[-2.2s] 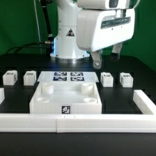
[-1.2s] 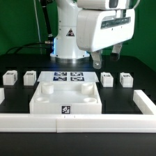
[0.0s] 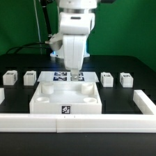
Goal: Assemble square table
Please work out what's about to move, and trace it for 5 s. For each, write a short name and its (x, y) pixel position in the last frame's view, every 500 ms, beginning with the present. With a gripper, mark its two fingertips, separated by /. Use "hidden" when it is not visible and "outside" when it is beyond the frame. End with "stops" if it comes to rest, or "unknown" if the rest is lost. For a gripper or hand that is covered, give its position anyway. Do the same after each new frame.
white square tabletop: (66, 98) (68, 99) (71, 99) (73, 100) (76, 101) (86, 102) (109, 104) stops
gripper: (77, 78)/(79, 69) (64, 92)/(61, 81) (63, 90)/(61, 84) (62, 87)/(62, 86) (62, 87)/(62, 86) (83, 91)/(82, 90) (99, 91)/(99, 90) (99, 93)/(99, 90) (100, 97)/(97, 87) (100, 98)/(97, 86) (106, 86)/(107, 77)

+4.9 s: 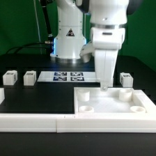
white table leg with tags: (126, 79) (126, 79) (126, 79) (126, 79) (126, 79) (126, 79) (126, 79) (126, 79) (127, 79) (127, 77) (123, 68)
gripper: (104, 91)/(104, 81) (122, 70)/(134, 65) (121, 71)/(141, 68) (125, 75)/(147, 73) (120, 75)/(141, 74) (118, 75)/(139, 75) (119, 76)/(139, 77) (122, 77)/(141, 77) (121, 77)/(140, 78) (125, 78)/(134, 78) (125, 78)/(134, 78)

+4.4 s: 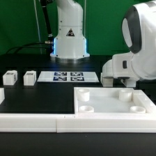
white table leg with tags: (128, 79) (124, 70) (119, 60) (122, 57) (130, 55) (129, 58) (126, 65) (123, 71) (132, 79) (135, 86) (139, 88)
gripper: (124, 78)/(135, 78) (125, 78)/(134, 78) (115, 59)/(124, 59) (115, 56)/(125, 55) (126, 53)/(137, 51) (122, 58)/(134, 56) (117, 64)/(129, 63) (115, 69)/(127, 69) (124, 79)/(136, 78) (127, 84)/(139, 83) (132, 86)/(143, 85)

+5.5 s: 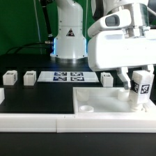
white table leg with tags: (141, 90) (140, 95) stops
gripper: (133, 89)/(144, 88) (133, 94)/(144, 92) (128, 94)/(148, 92) (125, 95)/(150, 91) (127, 87)/(153, 84) (131, 88)/outside (131, 91)/outside (135, 89)/(149, 87) (133, 90)/(148, 91) (135, 89)/(147, 93) (137, 89)/(144, 93)

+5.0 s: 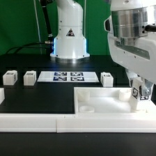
gripper: (137, 89)/(144, 93) (136, 88)/outside (130, 92)/outside (126, 97)/(155, 92) (129, 98)/outside (134, 96)/(148, 94) (133, 95)/(147, 96) (133, 94)/(143, 98) (134, 94)/(140, 99) (132, 91)/(145, 100) (126, 91)/(153, 97)

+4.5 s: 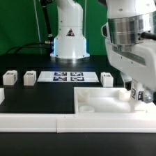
gripper: (132, 91)/(145, 100) (126, 91)/(153, 97) (128, 94)/outside (134, 94)/(149, 95) (135, 93)/(147, 96) (138, 94)/(145, 98) (129, 94)/(152, 100) (126, 96)/outside (125, 98)/(155, 95) (132, 97)/(146, 97) (134, 94)/(144, 97)

